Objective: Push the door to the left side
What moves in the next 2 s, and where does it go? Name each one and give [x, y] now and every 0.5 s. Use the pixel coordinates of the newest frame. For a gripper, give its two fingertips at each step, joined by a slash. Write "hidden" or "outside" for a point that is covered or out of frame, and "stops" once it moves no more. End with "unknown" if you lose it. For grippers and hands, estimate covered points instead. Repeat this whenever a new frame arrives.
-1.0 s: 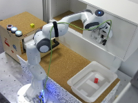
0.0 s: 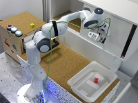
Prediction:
white sliding cabinet door: [104, 30] [101, 28] [99, 27] [96, 26] [93, 24]
gripper: [101, 34]/[99, 33] [99, 33]/[96, 32] [96, 32]/[94, 31] [94, 30]/[91, 29] [90, 29]/[88, 28]

